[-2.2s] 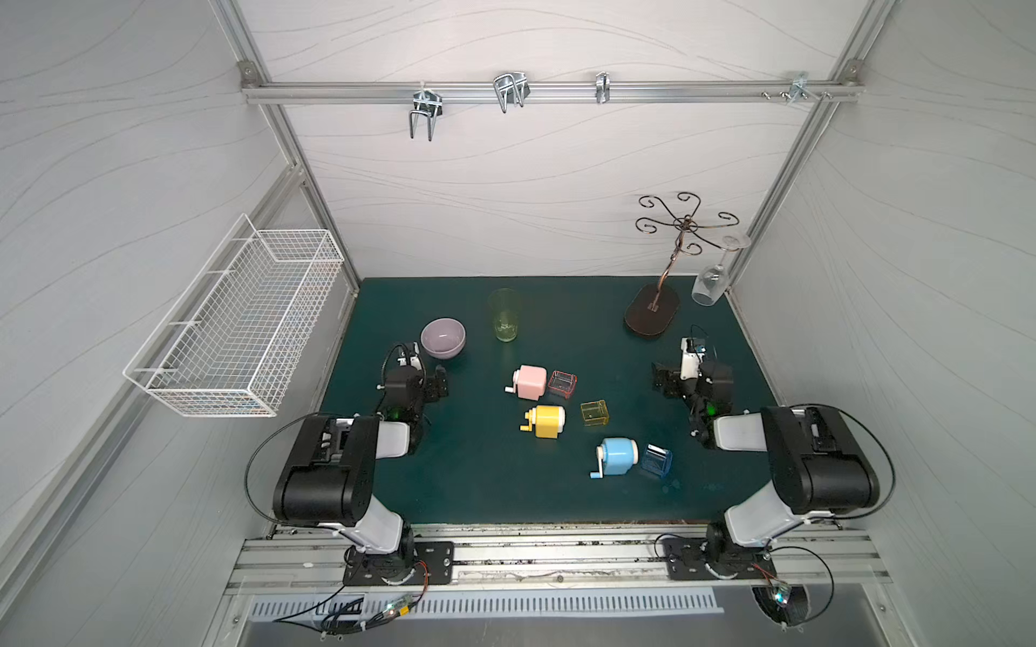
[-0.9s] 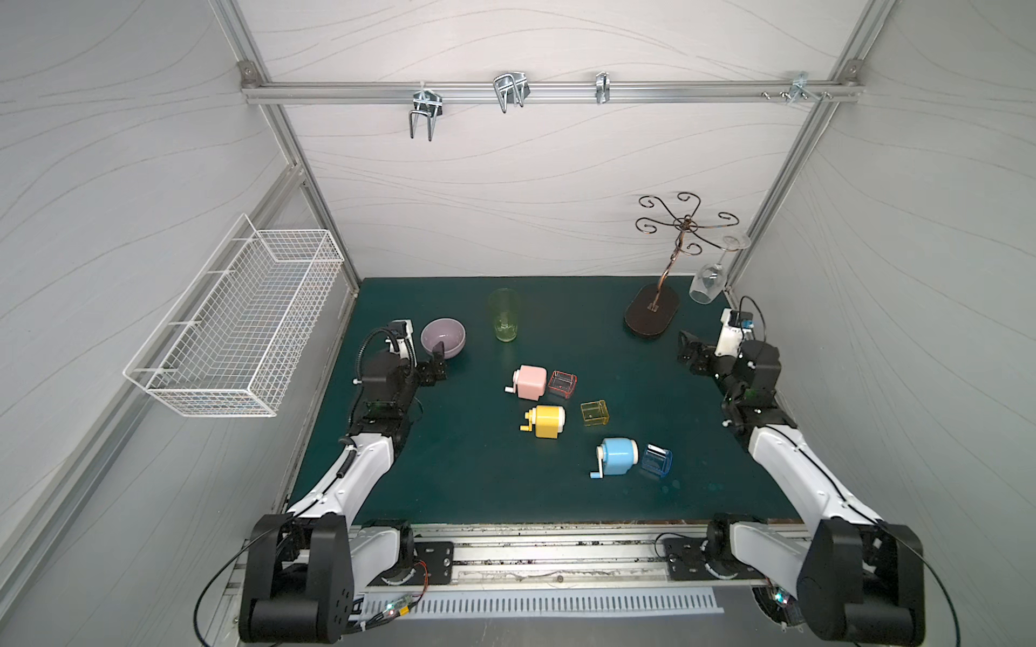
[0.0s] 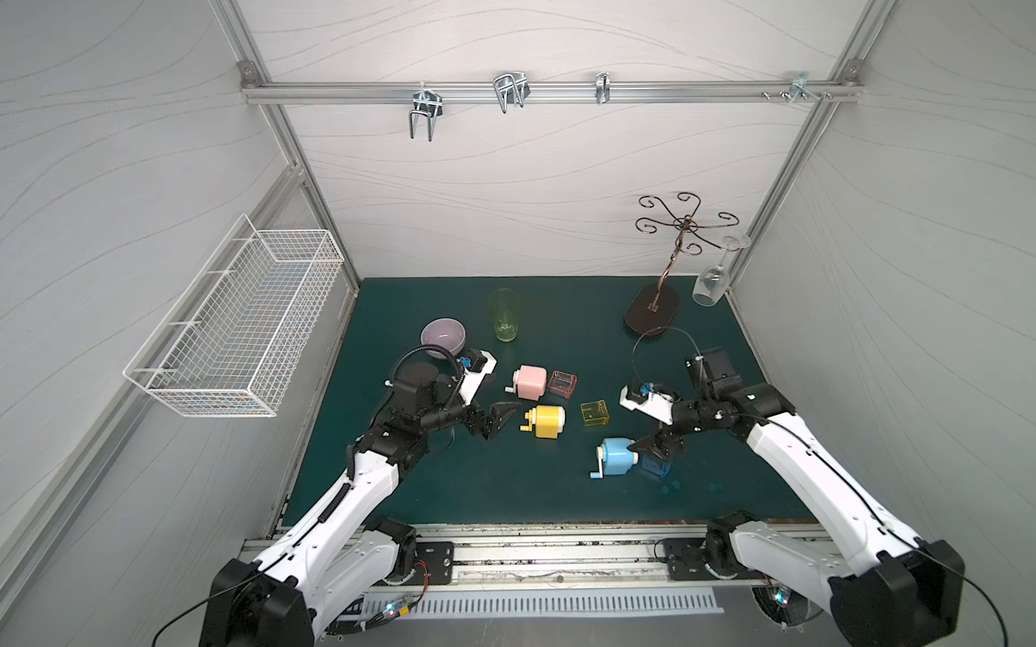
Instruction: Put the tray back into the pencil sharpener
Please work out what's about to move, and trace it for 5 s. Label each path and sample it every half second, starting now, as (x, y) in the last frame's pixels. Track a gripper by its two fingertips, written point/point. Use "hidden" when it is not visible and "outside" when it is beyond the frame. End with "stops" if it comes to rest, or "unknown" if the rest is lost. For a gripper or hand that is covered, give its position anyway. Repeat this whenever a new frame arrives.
blue pencil sharpener: (617, 456) (616, 456) (612, 456) (602, 453) (579, 444) (556, 436) (551, 436) (551, 439) (550, 438) (549, 432) (549, 422)
left gripper: (510, 404)/(505, 422) (522, 416)/(507, 430) (523, 423)/(507, 436) (525, 426)/(510, 440) (530, 432)/(527, 449) (535, 437)/(544, 459) (538, 437)/(551, 460) (539, 435)/(552, 459) (539, 434)/(552, 458) (540, 428)/(553, 452) (539, 419)/(552, 442)
right gripper: (638, 430)/(630, 448) (624, 450)/(623, 470) (613, 447)/(616, 468) (604, 443)/(607, 464) (581, 434)/(584, 456) (558, 425)/(560, 449) (553, 424)/(555, 449) (553, 425)/(554, 451) (550, 422)/(553, 449) (566, 401)/(574, 425) (623, 385)/(643, 406)

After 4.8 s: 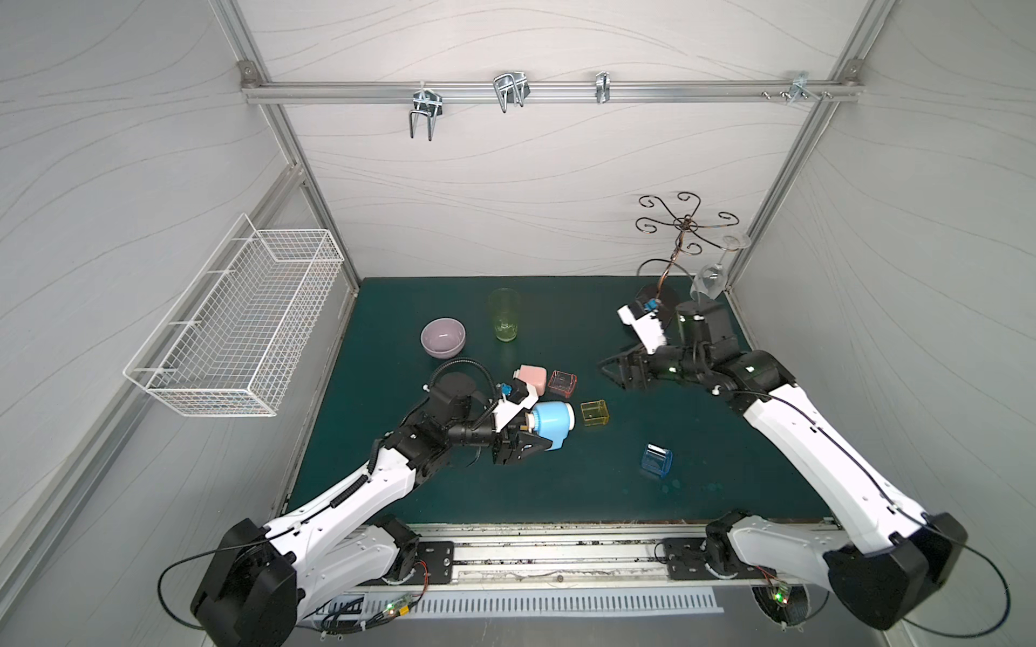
transparent blue tray: (656, 461) (656, 461) (648, 454) (643, 450) stops
right gripper: (599, 366)/(618, 383) (670, 424)/(693, 451) (654, 426)/(672, 457) (649, 416)/(672, 439) (655, 407)/(670, 425) (652, 450)/(654, 472) (643, 448)/(647, 471) (637, 444)/(642, 467) (635, 444)/(640, 465) stops

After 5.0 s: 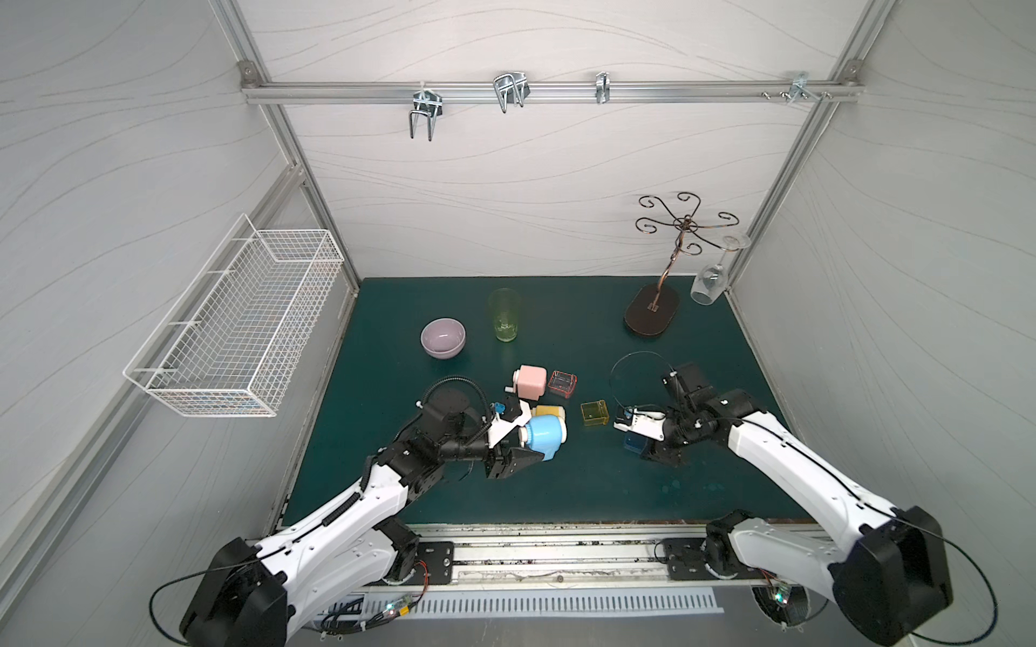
blue pencil sharpener: (544, 435) (560, 429) (567, 422) (563, 425) (555, 437) (541, 440) stops
transparent blue tray: (638, 443) (615, 446) (610, 440) (614, 440) (607, 433) (615, 458) stops
left gripper: (534, 430)/(546, 455) (550, 425)/(562, 450) (557, 421)/(570, 445) (554, 424)/(568, 448) (544, 433)/(557, 458) (531, 437)/(544, 459) (529, 437)/(540, 459) (527, 434)/(537, 455) stops
right gripper: (635, 438)/(639, 458) (617, 438)/(622, 459) (614, 432)/(620, 453) (615, 433)/(620, 456) (609, 427)/(614, 450) (615, 453)/(620, 471) (612, 449)/(620, 472) (616, 415)/(625, 444) (619, 430)/(626, 456) (618, 445)/(622, 464) (617, 446)/(620, 464)

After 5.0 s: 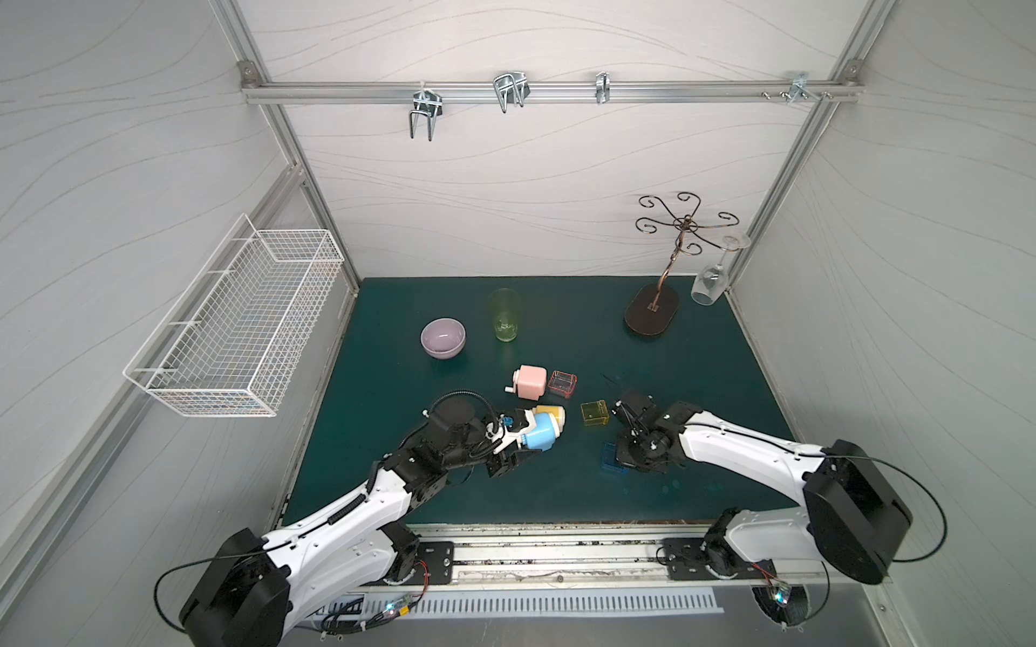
blue pencil sharpener: (541, 432) (544, 435) (556, 431) (569, 428) (575, 419) stops
transparent blue tray: (617, 458) (607, 440) (608, 438) (610, 437) (607, 432) (607, 429) (605, 432) (601, 435) (589, 432) hidden hidden
left gripper: (528, 430)/(536, 451) (534, 432)/(544, 455) (546, 428)/(556, 452) (558, 425)/(569, 449) (563, 417)/(578, 440) stops
right gripper: (617, 446)/(620, 464) (610, 427)/(614, 442) (606, 423)/(613, 436) (601, 420)/(612, 431) (601, 414)/(610, 425) (601, 412)/(610, 424) (604, 414)/(612, 425) (601, 415)/(609, 428) (592, 409)/(601, 424) (601, 396)/(607, 406) (594, 393)/(602, 400)

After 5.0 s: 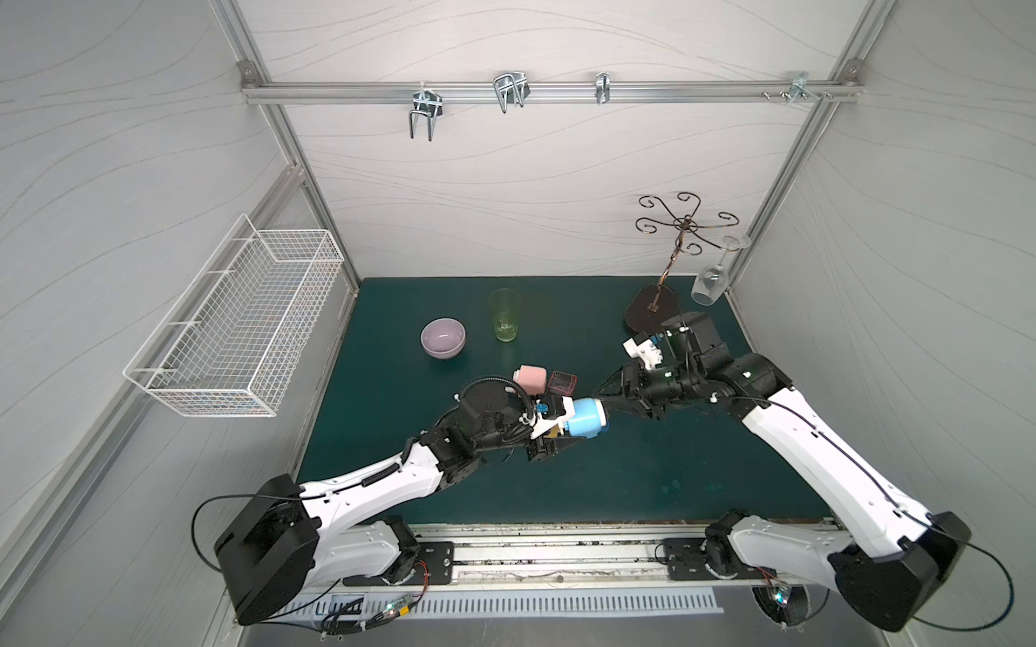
blue pencil sharpener: (583, 417) (578, 406) (575, 401) (577, 411) (581, 427) (583, 437) (583, 438) (585, 436) (596, 437) (621, 391) (628, 372)
left gripper: (570, 416)/(583, 438) (565, 404)/(579, 427) (562, 400)/(577, 422) (564, 409)/(578, 432) (569, 424)/(581, 448) (571, 434)/(583, 458) (571, 436)/(584, 460) (572, 436)/(586, 461) (573, 427)/(584, 453) (543, 424)/(560, 442) (539, 421)/(559, 433)
right gripper: (594, 393)/(602, 400) (609, 394)/(616, 400) (599, 393)/(606, 398) (597, 402)/(601, 412) (602, 417)/(602, 437) (602, 426)/(599, 452) (593, 428)/(592, 454) (587, 428)/(587, 454) (594, 427)/(594, 451) (624, 383)/(618, 401) (633, 364)/(625, 380)

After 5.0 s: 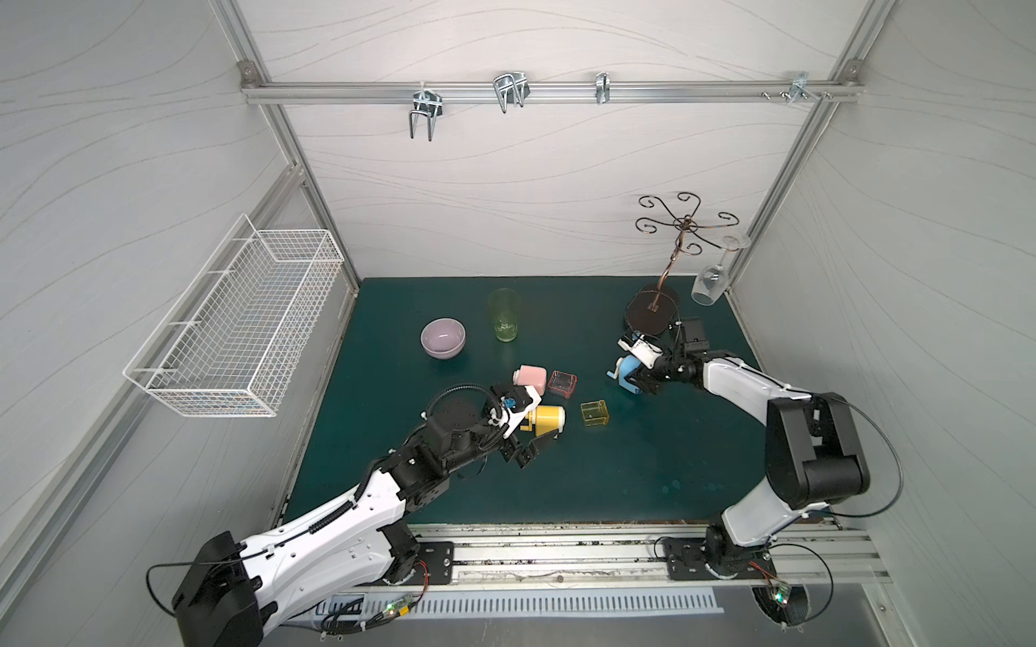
left gripper: (539, 421)/(559, 433) (538, 421)/(555, 437) (532, 420)/(539, 443) (511, 408)/(508, 435) (500, 411)/(494, 442) (502, 413)/(496, 442) (517, 419)/(509, 445) (527, 428)/(539, 446) (535, 426)/(551, 443) (532, 421)/(547, 440) (524, 416)/(540, 434)
right gripper: (633, 364)/(625, 380) (635, 363)/(627, 380) (628, 367)/(619, 388) (580, 398)/(575, 419) (552, 410)/(553, 429) (548, 411)/(549, 428) (553, 410)/(553, 428) (556, 413)/(556, 434) (558, 412)/(561, 435) (580, 408)/(600, 428) (607, 391)/(621, 412)

